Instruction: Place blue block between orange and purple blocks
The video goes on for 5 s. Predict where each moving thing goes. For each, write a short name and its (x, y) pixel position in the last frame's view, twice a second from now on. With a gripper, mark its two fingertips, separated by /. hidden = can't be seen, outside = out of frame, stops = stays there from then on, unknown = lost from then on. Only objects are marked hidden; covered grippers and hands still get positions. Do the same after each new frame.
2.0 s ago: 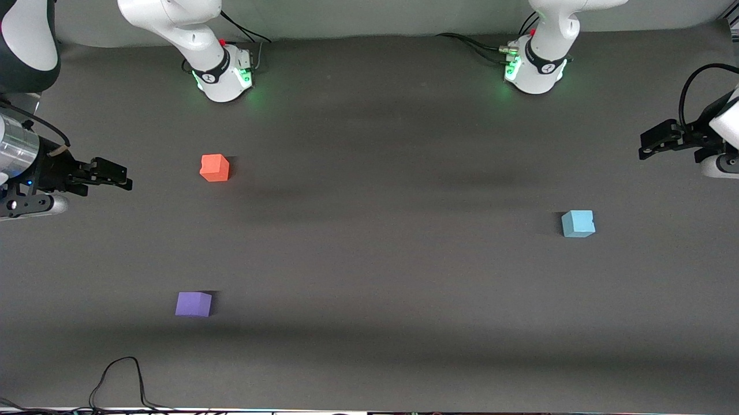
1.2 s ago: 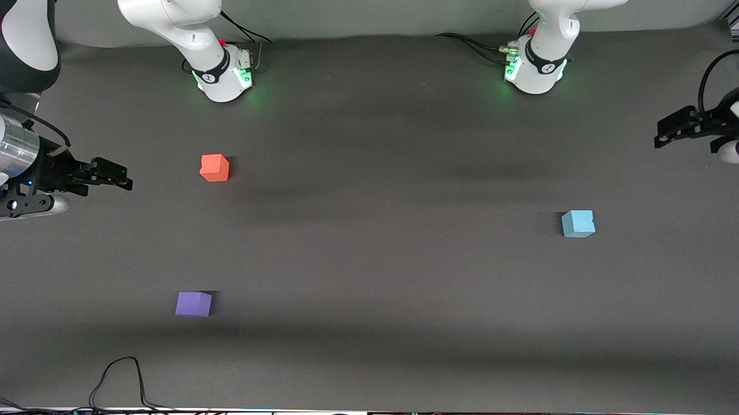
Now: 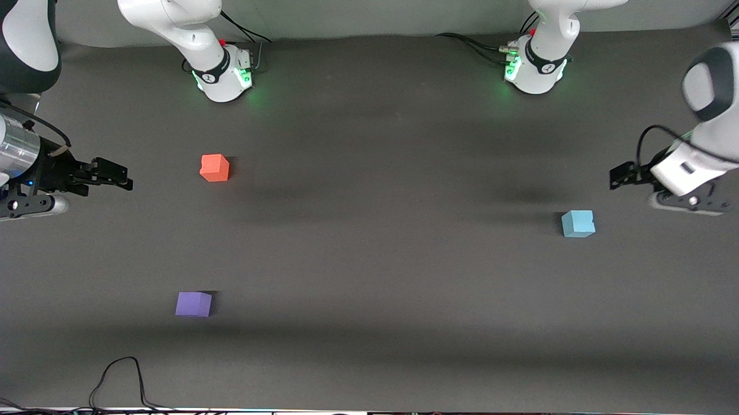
light blue block: (578, 224) (578, 224) (578, 224) (584, 224) (572, 221) (468, 213) (365, 210) (349, 209) stops
robot's left gripper: (614, 185)/(655, 190) (581, 213)/(616, 217) (563, 222)/(595, 226) (570, 226)/(589, 228) (579, 219)/(602, 221) (454, 212)/(475, 210) (354, 217)/(372, 214) (339, 211)/(356, 210) (333, 215)/(363, 213) (403, 231)/(441, 226) (549, 202)/(592, 198)
robot's right gripper: (89, 192)/(130, 186) (87, 192)/(128, 186) (84, 192)/(125, 187) (84, 193)/(126, 187) (84, 193)/(126, 187) (84, 193)/(126, 187) (86, 193)/(127, 188) (98, 198)/(138, 192) (129, 205)/(169, 196) (163, 215)/(201, 204) (243, 201)/(281, 197)

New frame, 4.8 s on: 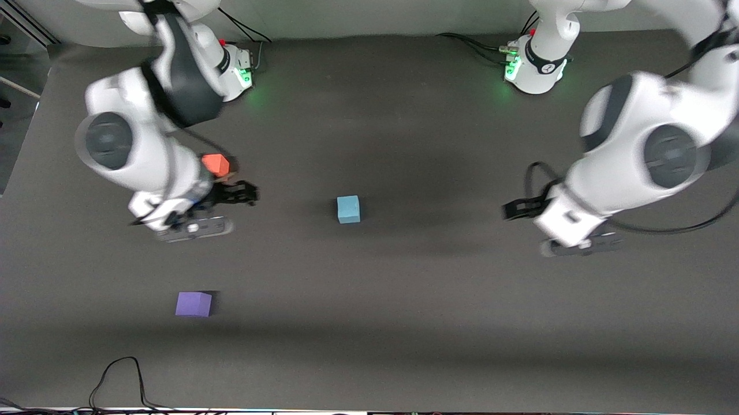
robot's left gripper: (507, 217)/(548, 213) (600, 185)/(645, 184) (633, 170)/(680, 170) (632, 162)/(681, 164) (634, 161)/(684, 165) (633, 161)/(683, 165) (631, 162)/(681, 165) (634, 162)/(684, 164) stops
robot's right gripper: (210, 208)/(249, 202) (290, 191)/(327, 189) (317, 204)/(351, 205) (336, 205)/(367, 207) (338, 207)/(368, 209) (335, 209)/(365, 209) (330, 214)/(359, 212) (326, 217)/(356, 214) (326, 216)/(356, 214) (327, 215)/(353, 214) (329, 214)/(347, 215)

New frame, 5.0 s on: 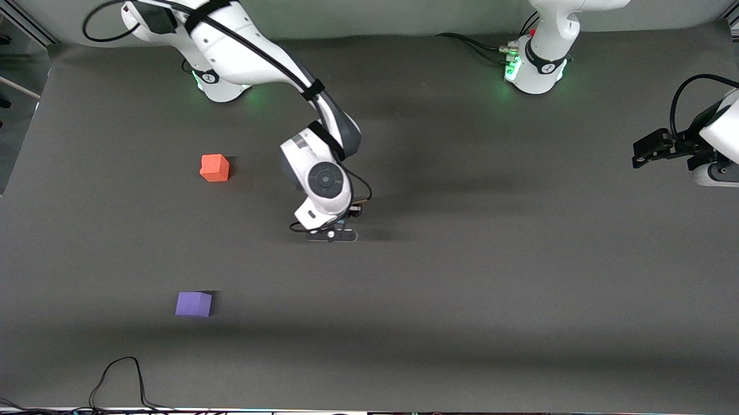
light blue block: (336, 212) (255, 200) (185, 193) (180, 206) (195, 218) (202, 227) (202, 234) stops
robot's right gripper: (326, 215)/(345, 215) (254, 210)/(277, 210) (177, 202)/(199, 199) (166, 214)/(185, 212) (189, 223)/(205, 223) (195, 233)/(211, 232) (194, 240)/(212, 240) (187, 243)/(215, 241) (166, 234)/(196, 231) (150, 211)/(185, 205) (137, 182)/(177, 173)

